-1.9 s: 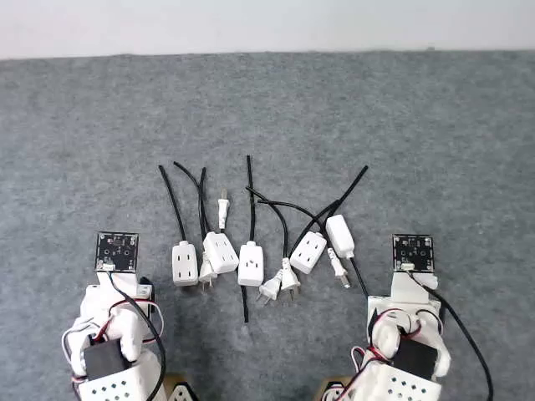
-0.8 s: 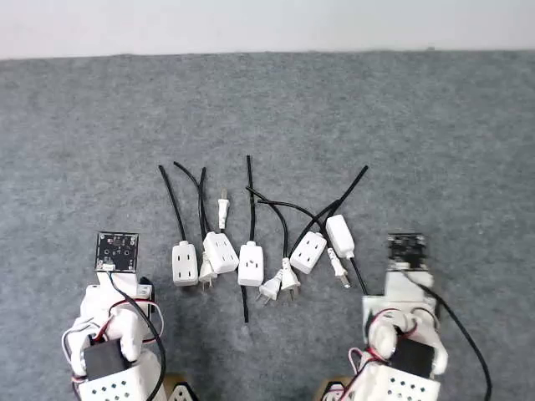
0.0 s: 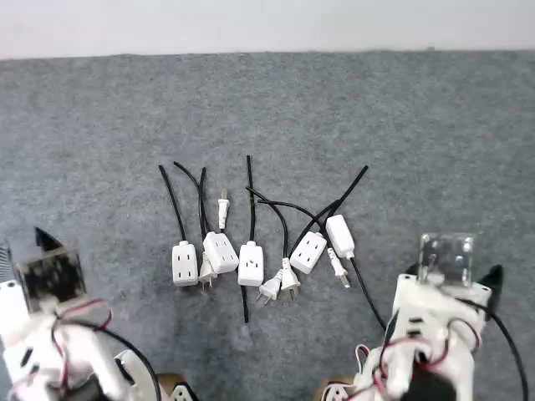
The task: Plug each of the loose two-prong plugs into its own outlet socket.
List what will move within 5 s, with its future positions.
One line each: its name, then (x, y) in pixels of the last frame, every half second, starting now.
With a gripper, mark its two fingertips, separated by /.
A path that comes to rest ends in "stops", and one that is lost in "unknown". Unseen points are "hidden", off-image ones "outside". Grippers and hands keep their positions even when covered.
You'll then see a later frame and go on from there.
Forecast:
white two-prong plug with black cord: (337, 264) (337, 264) (337, 264) (336, 264) (338, 263) (342, 262) (339, 267) (345, 252) (354, 277) (359, 271) (358, 272)
white outlet socket with black cord: (340, 236) (340, 236) (340, 236) hidden hidden (340, 234) (340, 234) (349, 219) (358, 239) (377, 235) (370, 238)
left gripper: (5, 240)/(35, 226) (49, 233)/(81, 227) (109, 235)/(141, 233) (164, 245)/(192, 247) (166, 246)/(193, 249) (166, 246)/(193, 249) (166, 246)/(193, 250) (166, 248)/(193, 251) (166, 248)/(193, 251) (163, 247)/(191, 250) (161, 246)/(190, 249)
right gripper: (415, 264)/(500, 266) (379, 241)/(437, 235) (341, 232)/(380, 221) (309, 241)/(342, 228) (312, 235)/(341, 223) (329, 240)/(354, 231) (329, 240)/(354, 231) (338, 223)/(364, 215) (347, 242)/(373, 235) (370, 238)/(396, 235) (361, 243)/(387, 238)

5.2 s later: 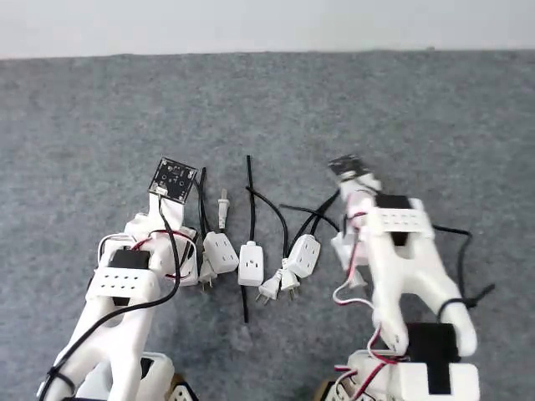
white two-prong plug with black cord: (356, 274) (355, 276) (362, 276) (369, 276) (359, 278) (358, 281) (352, 282) (352, 219) (310, 170) (241, 129) (195, 117)
left gripper: (161, 246)/(190, 249) (161, 246)/(190, 249) (161, 246)/(190, 249) (161, 246)/(190, 249) (161, 246)/(190, 249) (161, 246)/(190, 249) (161, 246)/(190, 249) (161, 246)/(190, 250) (180, 234)/(209, 241) (211, 212)/(240, 226) (231, 205)/(261, 224)
right gripper: (349, 247)/(375, 241) (342, 264)/(368, 255) (355, 261)/(380, 254) (368, 258)/(391, 252) (346, 271)/(366, 262) (345, 279)/(363, 271) (344, 280)/(358, 273) (344, 217)/(358, 210) (300, 168)/(316, 160) (229, 128)/(245, 118) (182, 116)/(199, 104)

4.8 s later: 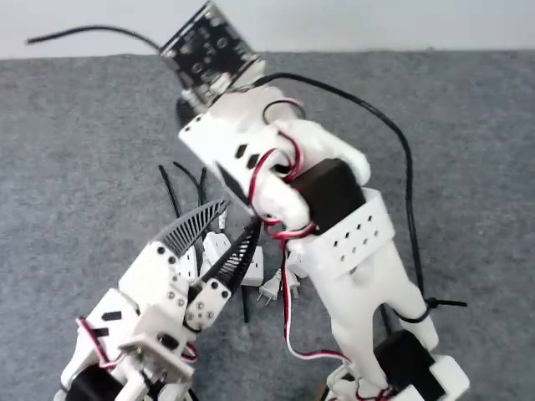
white two-prong plug with black cord: (199, 105) (190, 134) (181, 162) (198, 181) (235, 185) (239, 190) (228, 221) (202, 225) (207, 228) stops
left gripper: (229, 200)/(259, 217) (235, 213)/(265, 233) (241, 226)/(271, 249) (226, 217)/(258, 240) (219, 205)/(244, 233) (220, 203)/(243, 228) (222, 198)/(248, 210) (185, 187)/(210, 194) (115, 190)/(164, 187) (90, 197)/(139, 193) (81, 202)/(130, 197)
right gripper: (186, 104)/(203, 93) (176, 133)/(194, 122) (167, 162)/(184, 151) (184, 179)/(201, 167) (196, 182)/(226, 174) (203, 180)/(227, 171) (246, 157)/(268, 144) (286, 164)/(311, 152) (227, 214)/(246, 195) (211, 229)/(220, 209) (205, 237)/(210, 217)

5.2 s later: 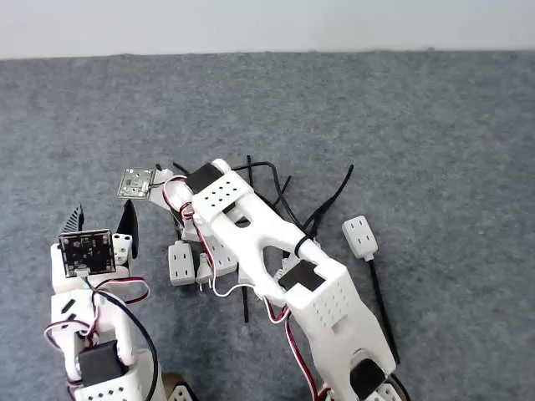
white two-prong plug with black cord: (207, 228) (209, 229) (208, 225) (212, 205) (212, 199) (211, 197) (210, 198) (210, 198) (216, 195) (245, 187) (274, 179)
left gripper: (81, 203)/(130, 198) (82, 204)/(130, 198) (79, 200)/(128, 195) (90, 187)/(143, 184) (102, 183)/(154, 183) (113, 181)/(165, 184) (113, 182)/(166, 187) (109, 183)/(165, 189) (123, 182)/(177, 189) stops
right gripper: (206, 237)/(210, 218) (207, 236)/(210, 222) (206, 231)/(209, 218) (210, 212)/(213, 197) (209, 207)/(213, 191) (208, 205)/(212, 189) (206, 206)/(211, 190) (207, 206)/(211, 190) (213, 203)/(218, 187) (241, 195)/(248, 180) (269, 186)/(278, 172)

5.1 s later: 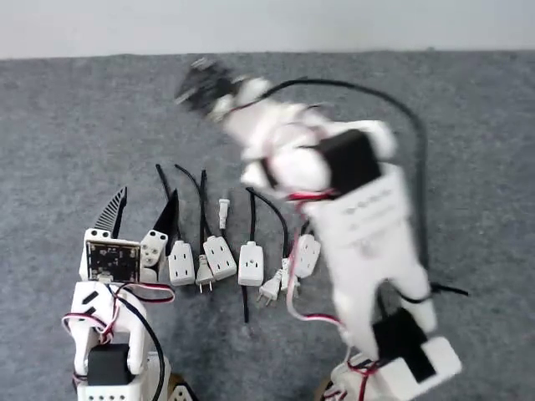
white two-prong plug with black cord: (280, 178) (320, 194) (361, 210) (393, 224) (391, 227) (371, 219) (339, 205) (294, 212) (273, 221) (275, 238) (280, 267)
left gripper: (126, 185)/(176, 188) (128, 186)/(178, 188) (130, 186)/(179, 189) (132, 186)/(180, 189) (134, 186)/(183, 190) (144, 185)/(194, 192) (161, 185)/(212, 196) (175, 189)/(230, 206) (181, 192)/(237, 211) (183, 195)/(239, 215) (186, 201)/(241, 222)
right gripper: (274, 185)/(284, 170) (316, 200)/(322, 185) (358, 215)/(361, 200) (391, 228)/(391, 213) (390, 232)/(388, 217) (370, 224)/(369, 210) (338, 211)/(336, 196) (294, 218)/(292, 203) (273, 226)/(271, 211) (270, 230)/(269, 210) (267, 237)/(265, 209)

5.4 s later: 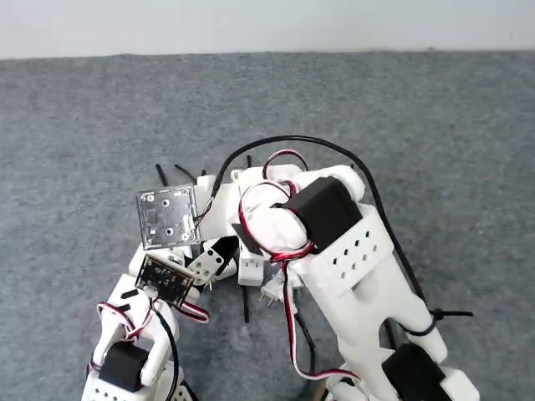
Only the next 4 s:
left gripper: (189, 206)/(242, 228) (181, 191)/(227, 204) (183, 194)/(229, 206) stops
right gripper: (264, 242)/(262, 209) (298, 234)/(301, 203) (337, 227)/(355, 202) (359, 233)/(382, 212) (365, 222)/(387, 201) (367, 207)/(390, 186) (367, 207)/(390, 186) (360, 230)/(382, 210) (352, 247)/(375, 227)

